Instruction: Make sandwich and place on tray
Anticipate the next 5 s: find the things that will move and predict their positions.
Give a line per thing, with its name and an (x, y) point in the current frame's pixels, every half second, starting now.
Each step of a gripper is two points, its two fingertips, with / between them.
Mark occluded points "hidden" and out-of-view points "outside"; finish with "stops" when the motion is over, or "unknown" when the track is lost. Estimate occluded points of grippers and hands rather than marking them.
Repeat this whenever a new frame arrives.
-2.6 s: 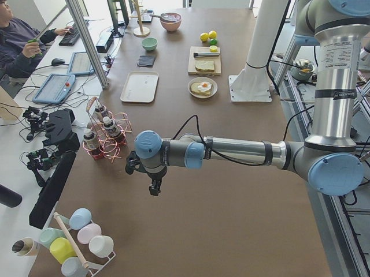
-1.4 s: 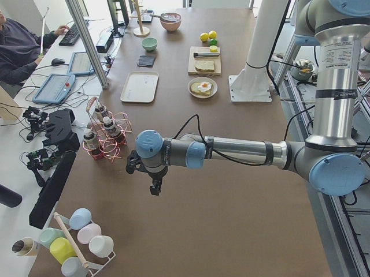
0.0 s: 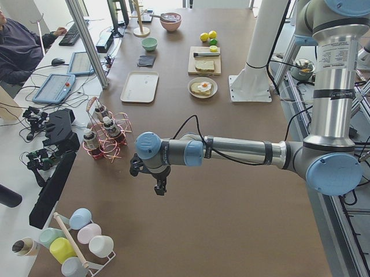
robot's left gripper: (164, 191)/(169, 171) (158, 179)/(163, 160) (148, 149)/(156, 132) (147, 124)/(156, 110) (151, 116)/(159, 103) (161, 107)/(167, 95) (172, 95)/(175, 83) (176, 91)/(179, 79) stops
robot's right gripper: (192, 12)/(192, 7) (189, 12)/(189, 7) (186, 10)/(186, 6) (184, 9)/(183, 5) (182, 11)/(180, 8) (182, 21)/(182, 17) (186, 38)/(187, 33) (195, 49)/(196, 45) (205, 58)/(206, 54) (211, 62)/(211, 60) (213, 64)/(213, 62)

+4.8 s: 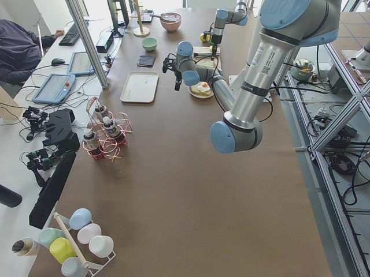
plain bread slice: (205, 66) (205, 66) (205, 66) (204, 64) (203, 63) (203, 65) (202, 68) (202, 75) (201, 83) (201, 87) (201, 87)
robot's right gripper: (212, 63)/(212, 61) (212, 65)/(212, 62) (212, 66)/(212, 64) (210, 64)/(210, 64) (208, 59)/(208, 59) (206, 60)/(206, 60) (208, 69)/(208, 69) (210, 76)/(211, 76) (211, 79)/(211, 79) stops

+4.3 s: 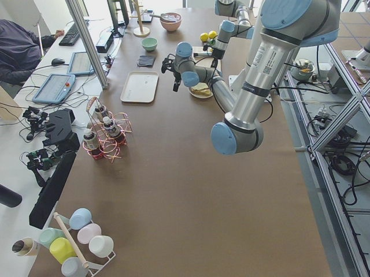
plain bread slice: (201, 87) (201, 87) (201, 87) (201, 87) (201, 87) (201, 87) (201, 87) (201, 87) (201, 87) (201, 86) (193, 83)
round white plate: (202, 88) (202, 88) (202, 88) (202, 88) (202, 88) (202, 88) (202, 88) (202, 88) (202, 88) (202, 87) (194, 85)
bread slice with fried egg: (202, 88) (202, 88) (202, 88) (202, 88) (202, 88) (202, 88) (202, 88) (202, 88) (202, 88) (201, 88) (194, 85)
robot's left gripper: (175, 92)/(179, 80) (176, 92)/(179, 80) (176, 92)/(180, 80) (177, 93)/(181, 81) (183, 96)/(185, 84) (192, 100)/(194, 88) (198, 100)/(199, 90) (201, 99)/(202, 93) (201, 101)/(202, 96) (201, 99)/(202, 97) (200, 95)/(200, 95)
robot's right gripper: (210, 80)/(210, 79) (210, 81)/(210, 80) (206, 79)/(207, 76) (193, 65)/(195, 60) (176, 38)/(177, 33) (177, 10)/(177, 5) (182, 2)/outside (183, 2)/outside stops

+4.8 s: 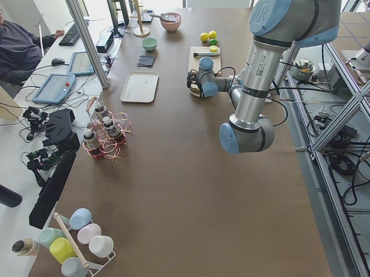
plain bread slice: (201, 85) (185, 81) (170, 77) (155, 73) (150, 75) (145, 78) (140, 80) stops
round white plate: (202, 87) (186, 83) (171, 79) (156, 75) (151, 77) (147, 80) (142, 83) stops
bread slice with fried egg: (201, 87) (186, 83) (171, 79) (155, 75) (150, 78) (146, 81) (141, 84) stops
robot's left gripper: (201, 97)/(201, 97) (195, 92)/(195, 92) (176, 87)/(176, 86) (153, 84)/(153, 84) (139, 88)/(139, 88) (138, 87)/(138, 87) (136, 89)/(138, 85) (132, 95)/(137, 85) (141, 99)/(146, 87) (137, 112)/(145, 99) (131, 142)/(143, 128)
robot's right gripper: (184, 2)/outside (186, 2)/outside (189, 3)/outside (190, 4)/outside (190, 4)/outside (190, 5)/outside (190, 5)/outside (190, 5)/outside (191, 8)/(191, 2) (191, 10)/(191, 5) (191, 10)/(191, 6)

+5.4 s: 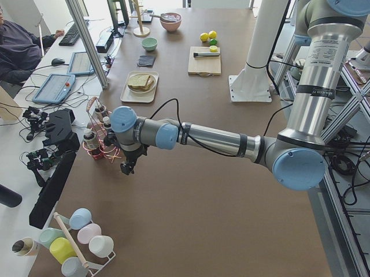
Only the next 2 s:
robot's left gripper: (132, 170)/(144, 154) (144, 196)/(154, 177) (147, 204)/(155, 183) (151, 208)/(159, 187) (152, 209)/(160, 188)

